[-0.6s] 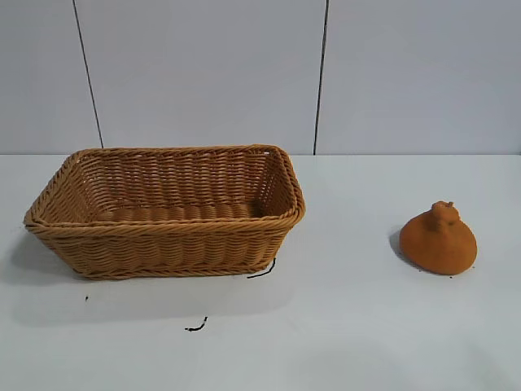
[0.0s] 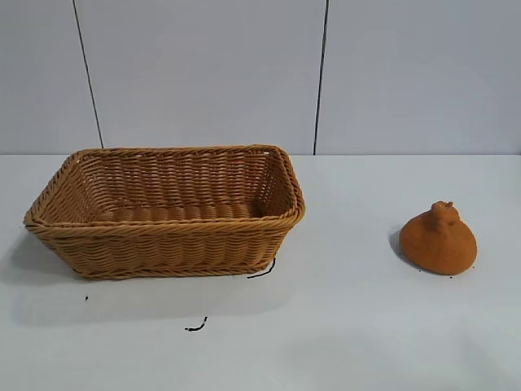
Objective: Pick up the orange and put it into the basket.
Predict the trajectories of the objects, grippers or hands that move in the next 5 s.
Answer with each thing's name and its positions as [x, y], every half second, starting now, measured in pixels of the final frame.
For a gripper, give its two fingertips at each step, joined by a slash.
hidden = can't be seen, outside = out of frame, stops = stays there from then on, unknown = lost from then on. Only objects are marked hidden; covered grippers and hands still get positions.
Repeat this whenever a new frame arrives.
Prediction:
orange with a knobbed top: [438, 240] [438, 240] [438, 240] [438, 240] [441, 201] [430, 122] [339, 57] [230, 95] [206, 193] [200, 207] [200, 207]
black robot gripper: outside outside [413, 166]/[492, 172] [404, 223]/[481, 227] [417, 205]/[476, 195] [415, 127]/[459, 105] [325, 63]/[368, 39] [211, 96]/[257, 76] [175, 186]/[231, 173] [174, 122]/[240, 113] [263, 117]/[330, 112]

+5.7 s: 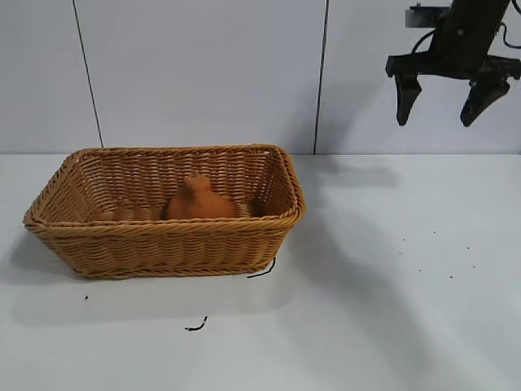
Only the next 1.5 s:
black robot gripper: [401, 125]/[466, 126] [484, 187]/[519, 191] outside outside

